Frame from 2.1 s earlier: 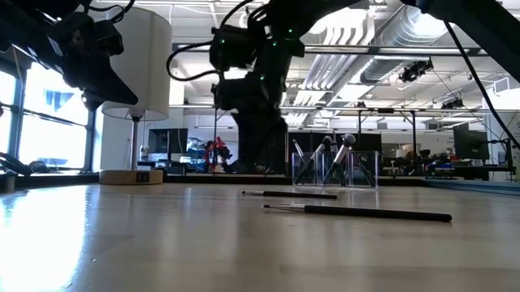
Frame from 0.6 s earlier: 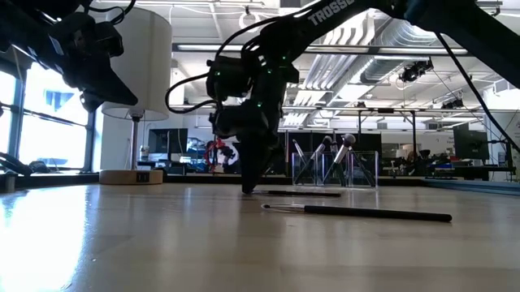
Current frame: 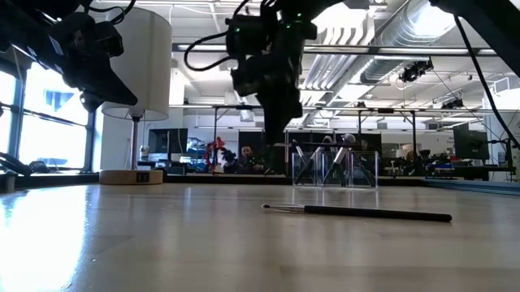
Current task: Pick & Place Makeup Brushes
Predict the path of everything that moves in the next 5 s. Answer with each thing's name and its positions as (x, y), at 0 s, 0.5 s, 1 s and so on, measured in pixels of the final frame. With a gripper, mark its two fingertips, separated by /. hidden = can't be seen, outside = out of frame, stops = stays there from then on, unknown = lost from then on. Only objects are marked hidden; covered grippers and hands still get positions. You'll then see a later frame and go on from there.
small black makeup brush: (314, 144) (343, 126) (352, 118) (353, 138) (355, 147) (357, 155) (358, 161) stops
robot's left gripper: (136, 100)/(136, 100) (141, 98)/(141, 98) (151, 88)/(151, 88) (151, 88)/(151, 88) (151, 89)/(151, 88) (150, 107)/(154, 102) (150, 98)/(150, 98) (143, 85)/(143, 85) (114, 56)/(114, 56) (112, 66)/(112, 66) (122, 73)/(122, 73)
robot's right gripper: (269, 143)/(269, 143) (328, 115)/(328, 115) (331, 84)/(331, 84) (344, 119)/(344, 119) (345, 121)/(349, 123) (327, 76)/(327, 76) (319, 73)/(319, 73) (312, 66)/(312, 66) (270, 42)/(270, 42) (271, 77)/(271, 77) (267, 141)/(267, 141)

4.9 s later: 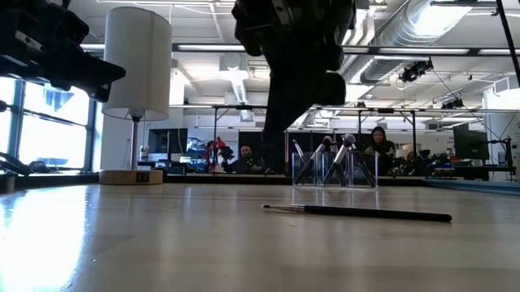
slim black makeup brush: (357, 213) (357, 213) (356, 211) (354, 188) (348, 153) (342, 145) (336, 136) (329, 142) (323, 157) (325, 159) (327, 161)
robot's right gripper: (271, 128)/(271, 128) (263, 187)/(267, 187) (261, 210)/(266, 208) (287, 221)/(287, 220) (303, 122)/(304, 122) (343, 98)/(343, 98) (334, 82)/(334, 82) (316, 113)/(316, 113) (314, 124)/(315, 124) (322, 82)/(323, 84) (335, 95)/(335, 95)

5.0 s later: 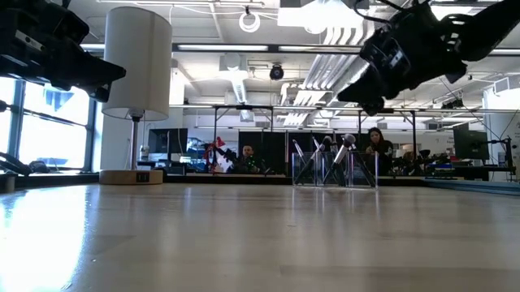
robot's right gripper: (335, 95)/(335, 95) (374, 94)/(374, 94) (388, 85)/(388, 85) (388, 81)/(388, 81) (401, 67)/(401, 67) (411, 67)/(411, 67) (418, 68)/(418, 68) (428, 81)/(428, 81) stops

